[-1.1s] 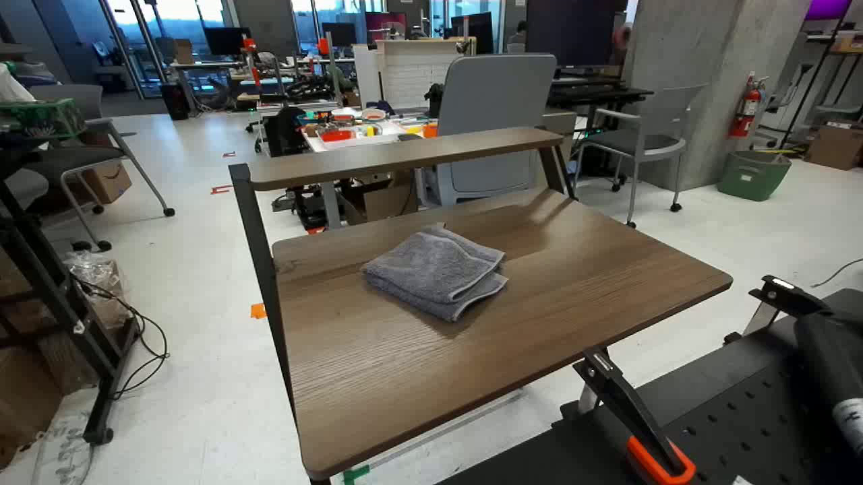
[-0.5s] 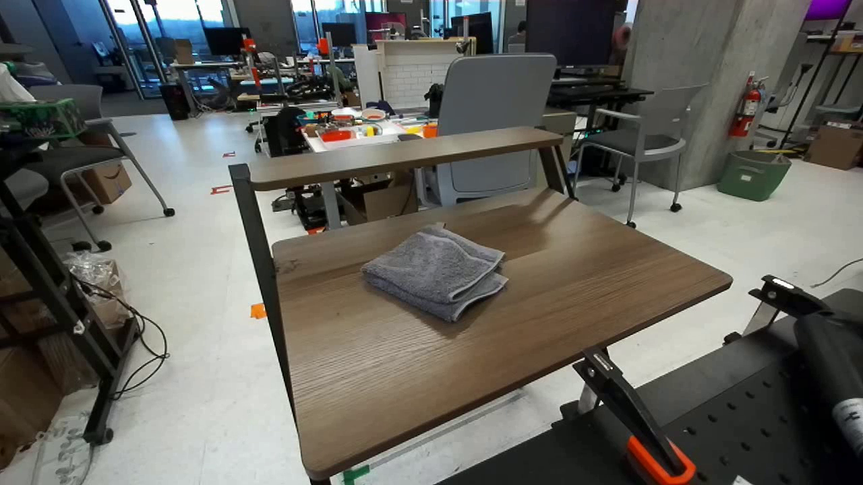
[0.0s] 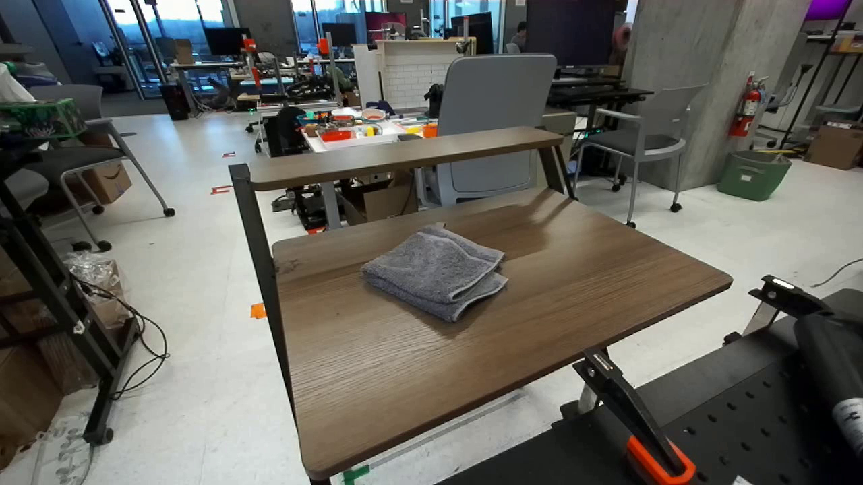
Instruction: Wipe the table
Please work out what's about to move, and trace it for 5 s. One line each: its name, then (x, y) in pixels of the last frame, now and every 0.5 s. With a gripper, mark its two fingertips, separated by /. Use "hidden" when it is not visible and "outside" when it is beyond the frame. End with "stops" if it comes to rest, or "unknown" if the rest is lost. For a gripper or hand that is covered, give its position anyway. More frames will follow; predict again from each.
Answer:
folded gray towel: (436, 271) (436, 271) (436, 271) (436, 271) (436, 271) (442, 269) (457, 266) (496, 256) (552, 245) (589, 238) (583, 237)
gripper: outside outside (521, 119)/(446, 98) (485, 204)/(421, 189) (466, 238)/(411, 225) (476, 262)/(424, 252) (499, 260)/(449, 253) (538, 253)/(489, 247) (596, 241)/(548, 235) (631, 237)/(582, 230) (613, 227)/(562, 220)

